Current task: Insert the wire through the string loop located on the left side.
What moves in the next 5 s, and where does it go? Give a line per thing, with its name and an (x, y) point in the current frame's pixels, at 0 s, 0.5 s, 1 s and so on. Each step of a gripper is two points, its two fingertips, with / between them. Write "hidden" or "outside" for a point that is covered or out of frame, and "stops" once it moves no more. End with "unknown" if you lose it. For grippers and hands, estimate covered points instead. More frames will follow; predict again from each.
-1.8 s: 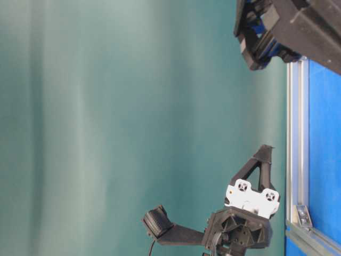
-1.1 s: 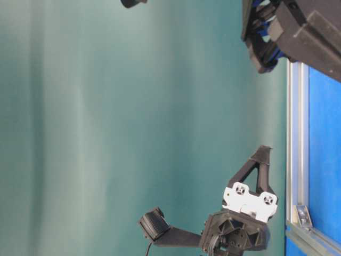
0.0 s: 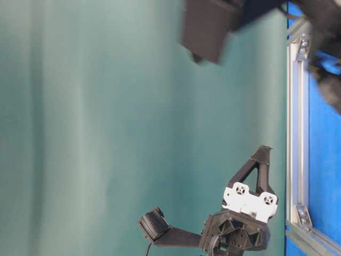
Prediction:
right gripper: outside outside outside outside outside outside outside outside outside (330, 134)/(323, 139) (334, 142)/(326, 147)

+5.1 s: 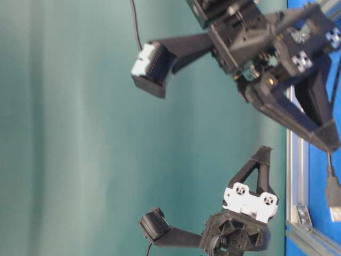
black USB cable: (329, 161) (332, 197) (332, 198) (332, 198) (332, 198) (332, 198) (333, 199) (335, 208) hidden hidden hidden
left gripper: (263, 146)/(270, 148) (263, 146)/(270, 148) (263, 146)/(270, 148) (263, 146)/(270, 148) (263, 146)/(270, 148) (263, 146)/(270, 148) (263, 146)/(270, 148) (263, 146)/(270, 148) (263, 146)/(270, 149) (262, 158)/(269, 160) (262, 192)/(269, 194)
right gripper: (338, 147)/(330, 151) (340, 185)/(334, 189) (340, 186)/(334, 190) (340, 186)/(334, 190) (340, 186)/(334, 190) (340, 186)/(334, 190) (340, 187)/(334, 191) (340, 200)/(336, 204) (340, 245)/(340, 249) outside outside

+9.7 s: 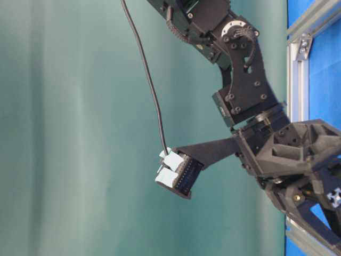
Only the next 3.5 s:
right gripper: outside outside (340, 255)/(340, 247) (340, 255)/(340, 247) (340, 255)/(340, 247) (340, 255)/(340, 247) (340, 255)/(340, 247) (311, 255)/(301, 248)

